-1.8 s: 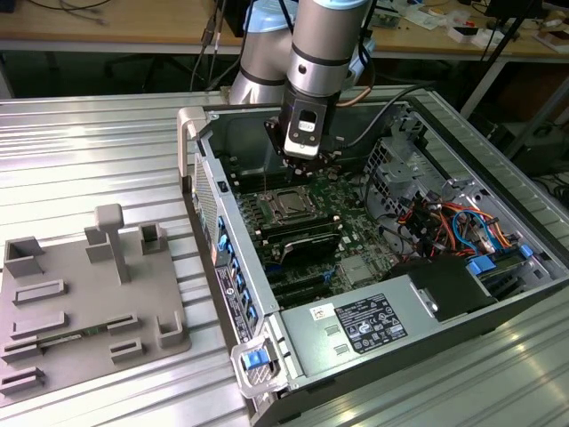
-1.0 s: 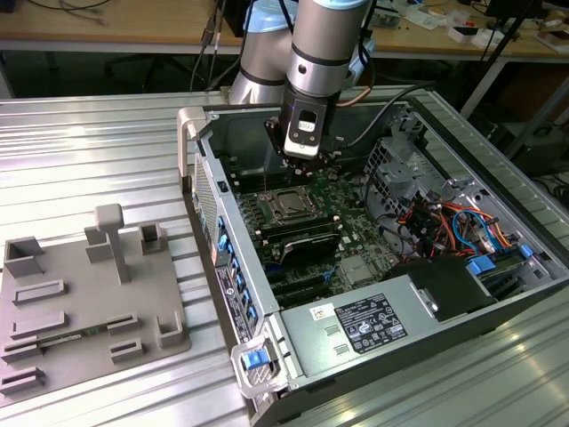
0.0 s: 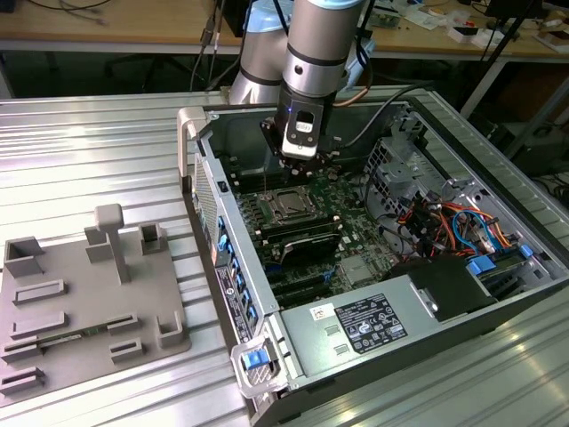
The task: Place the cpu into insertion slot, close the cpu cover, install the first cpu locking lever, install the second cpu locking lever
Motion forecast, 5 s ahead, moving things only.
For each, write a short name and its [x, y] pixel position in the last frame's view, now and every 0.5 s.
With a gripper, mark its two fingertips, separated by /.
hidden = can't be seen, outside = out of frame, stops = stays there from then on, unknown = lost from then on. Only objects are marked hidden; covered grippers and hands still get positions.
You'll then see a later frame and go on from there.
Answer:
gripper: [292, 177]/[291, 176] [291, 176]/[290, 176] [288, 176]/[288, 176] [285, 177]/[284, 177] [282, 178]/[282, 177] [280, 178]/[280, 178] [280, 177]/[280, 177] [280, 177]/[280, 177] stops

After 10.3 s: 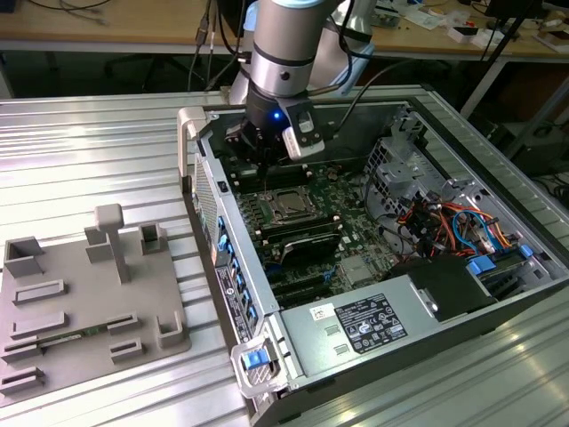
metal cpu locking lever: [265, 177] [265, 177] [265, 177] [265, 177] [267, 177] [270, 176] [279, 180] stops
gripper: [263, 175]/[263, 175] [264, 175]/[264, 175] [263, 175]/[263, 175] [262, 173]/[261, 173] [266, 172]/[265, 172] [270, 172]/[270, 172] [273, 172]/[273, 172] [276, 172]/[276, 172] stops

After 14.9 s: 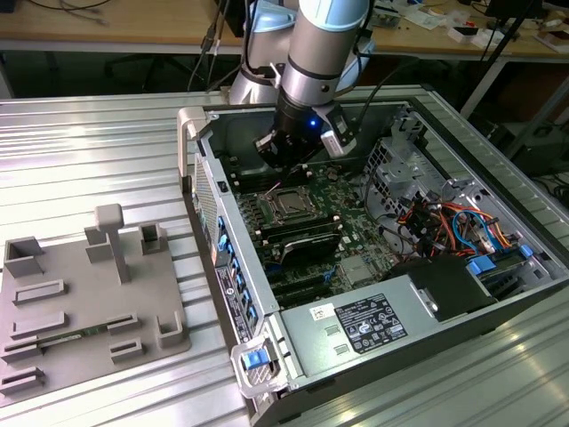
gripper: [284, 175]/[284, 175] [286, 175]/[286, 175] [288, 175]/[288, 175] [291, 175]/[291, 175] [293, 176]/[293, 176] stops

